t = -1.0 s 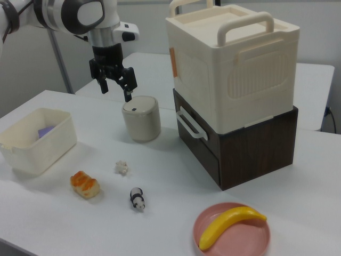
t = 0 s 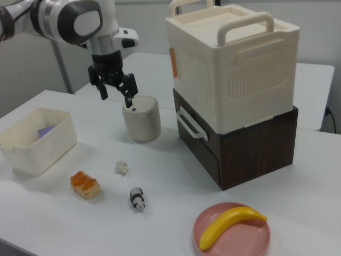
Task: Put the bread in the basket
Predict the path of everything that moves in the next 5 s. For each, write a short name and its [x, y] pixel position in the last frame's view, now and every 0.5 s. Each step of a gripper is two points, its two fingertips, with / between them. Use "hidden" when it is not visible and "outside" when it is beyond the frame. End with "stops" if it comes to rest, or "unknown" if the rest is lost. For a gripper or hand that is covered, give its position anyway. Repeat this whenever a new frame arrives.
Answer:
orange-topped bread roll: [85, 185] [85, 185] [85, 185] [85, 185] [85, 185] [85, 185] [85, 185] [86, 180] [89, 167] [92, 153] [82, 140]
gripper: [129, 106]/[107, 99] [119, 121]/[96, 115] [109, 138]/[81, 140] [111, 141]/[83, 149] [101, 156]/[74, 165] [98, 170]/[72, 180] [97, 177]/[72, 187] [96, 183]/[75, 192] [90, 185]/[87, 187] [96, 166]/[94, 168] [92, 139]/[89, 139]

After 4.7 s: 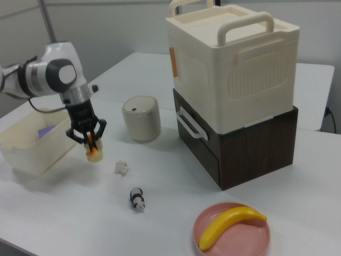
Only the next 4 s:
orange-topped bread roll: [93, 147] [73, 134] [52, 120] [39, 119] [34, 131] [30, 144] [29, 149] stops
gripper: [96, 151]/[94, 152] [85, 129]/[82, 129] [51, 121]/[49, 121] [32, 119]/[29, 119] [34, 120]/[19, 120] [42, 118]/[17, 118] [95, 109]/[74, 105] [122, 107]/[103, 101] [122, 103]/[102, 96]

